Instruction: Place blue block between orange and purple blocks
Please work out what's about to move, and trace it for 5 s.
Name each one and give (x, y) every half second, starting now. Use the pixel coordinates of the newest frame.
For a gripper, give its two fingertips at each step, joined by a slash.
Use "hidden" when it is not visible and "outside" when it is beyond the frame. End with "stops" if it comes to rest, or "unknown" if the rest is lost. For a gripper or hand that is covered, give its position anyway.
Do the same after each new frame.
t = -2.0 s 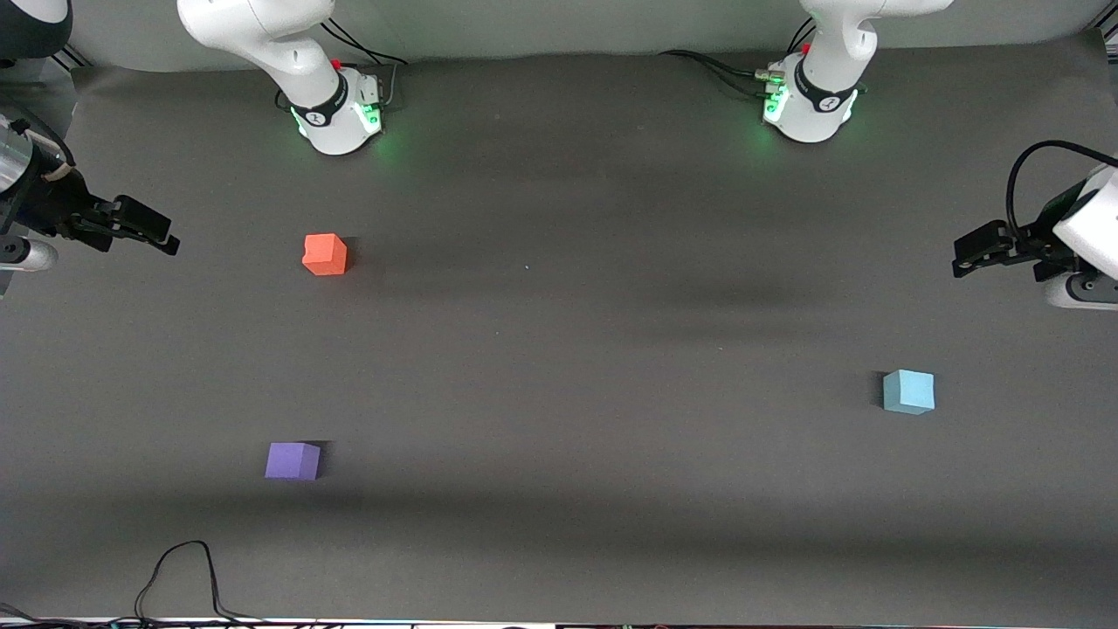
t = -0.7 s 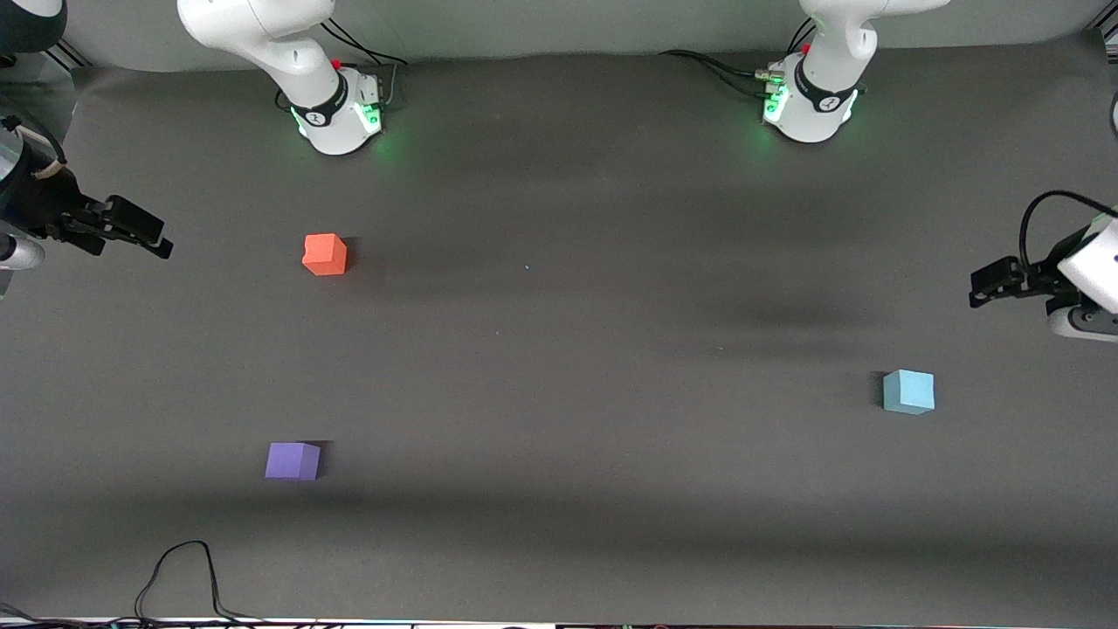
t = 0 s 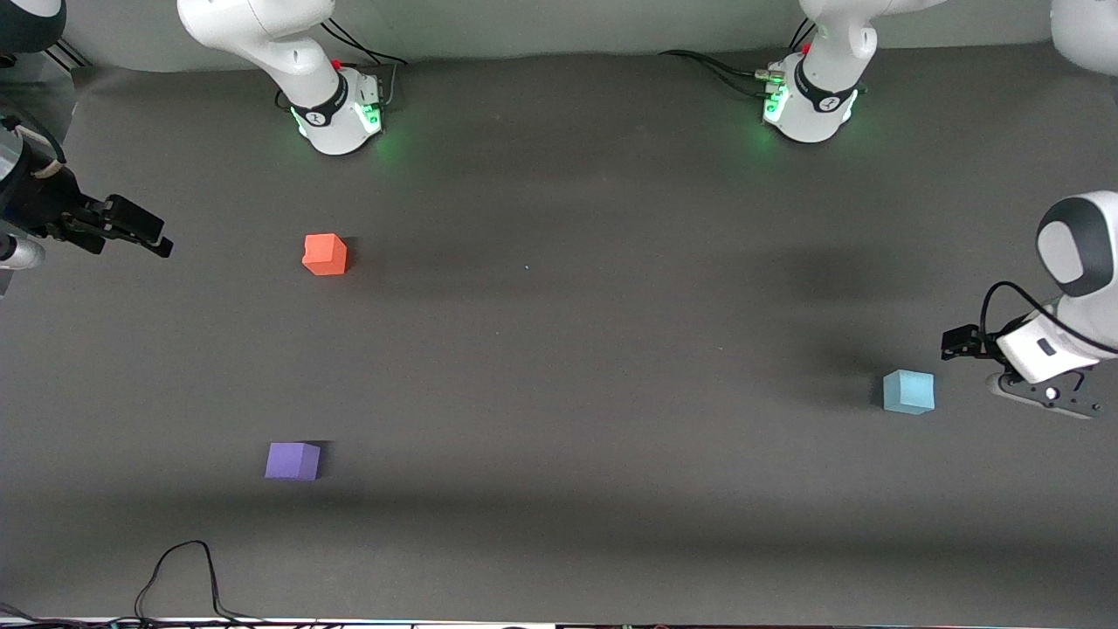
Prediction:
light blue block: (908, 391) (908, 391) (908, 391) (908, 391) (909, 393) (913, 397) (936, 403) (822, 385) hidden hidden hidden
robot's left gripper: (947, 354)/(1005, 369) (920, 371)/(974, 388) (887, 381)/(936, 397) (892, 393)/(942, 408) (895, 402)/(927, 409) (897, 404)/(927, 410) (924, 413)/(956, 419) (835, 406)/(869, 407) (613, 345)/(645, 341) (509, 302)/(537, 302) (507, 316)/(534, 317)

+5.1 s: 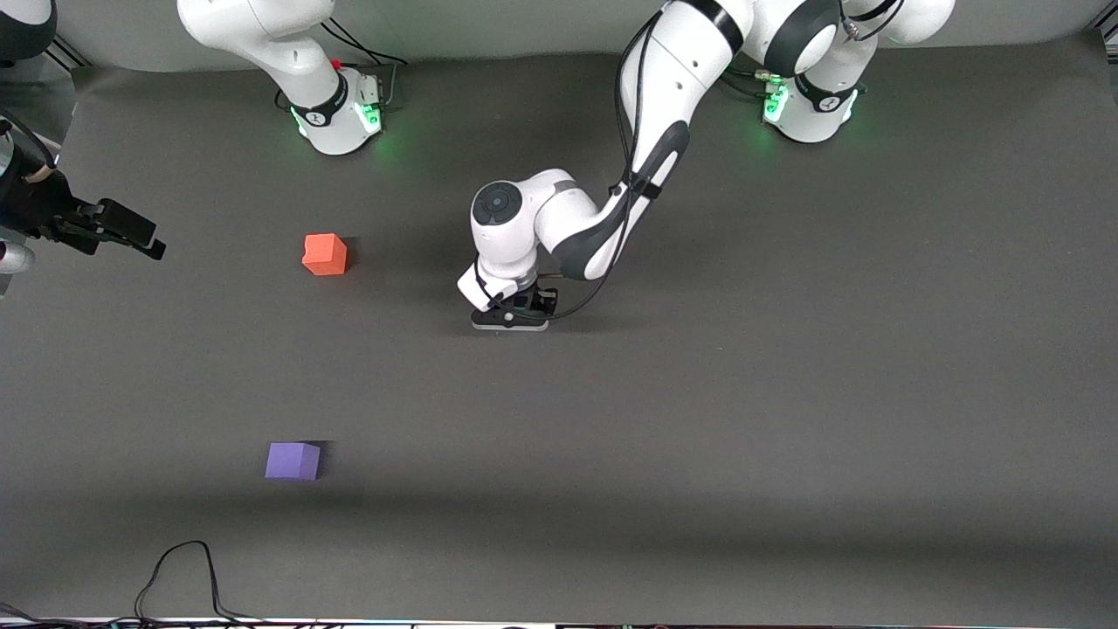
robot's left gripper: (508, 318)/(535, 319) (502, 320)/(545, 321) (526, 342)/(576, 337) (711, 392)/(767, 388) (872, 361)/(932, 364) (934, 312)/(1003, 315) (939, 294)/(1011, 298) stops
robot's right gripper: (98, 249)/(159, 253) (91, 249)/(151, 255) (107, 248)/(171, 252) (238, 240)/(304, 232) (388, 246)/(448, 234) (470, 274)/(519, 267) (488, 311)/(533, 307) (501, 315)/(545, 312) (500, 317)/(544, 314) (499, 315)/(543, 313) (506, 315)/(531, 313)

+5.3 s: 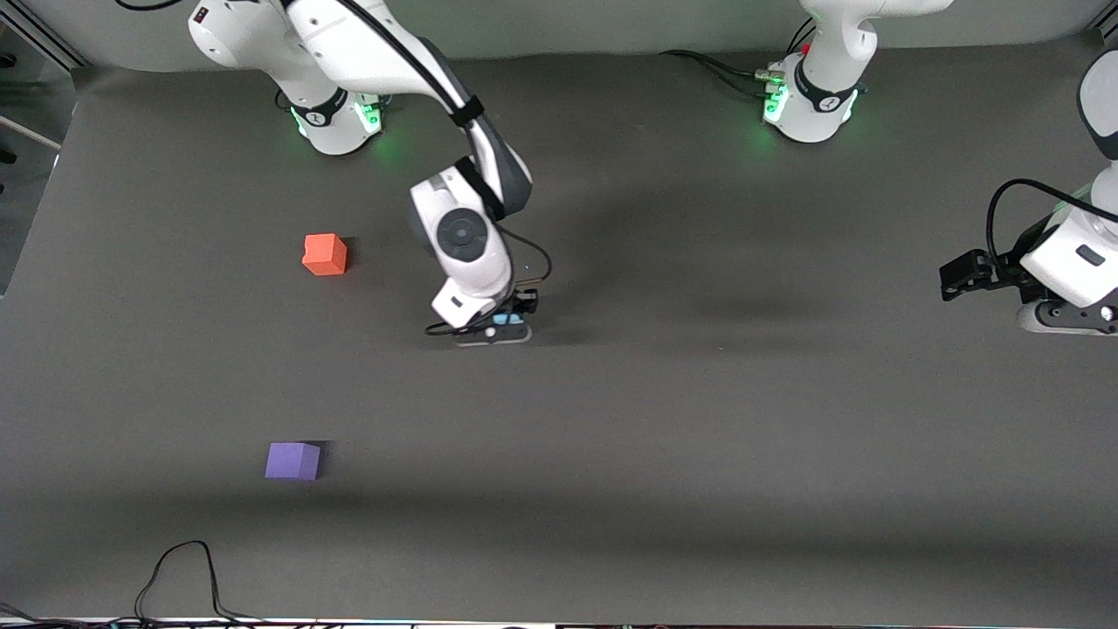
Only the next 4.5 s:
light blue block: (512, 311) (379, 314) (299, 327) (299, 342) (310, 349) stops
robot's left gripper: (947, 294)/(1020, 297) (947, 294)/(1019, 297) (948, 295)/(1021, 297) (945, 295)/(1018, 297) (957, 289)/(1032, 291) (967, 278)/(1045, 280) (965, 275)/(1042, 277) (959, 270)/(1035, 272) stops
robot's right gripper: (490, 317)/(517, 316) (369, 315)/(399, 315) (265, 325)/(293, 323) (288, 346)/(313, 343) (295, 354)/(319, 350) (288, 354)/(325, 349) (275, 359)/(319, 351) (203, 344)/(257, 328) (119, 305)/(181, 291) (131, 281)/(192, 270)

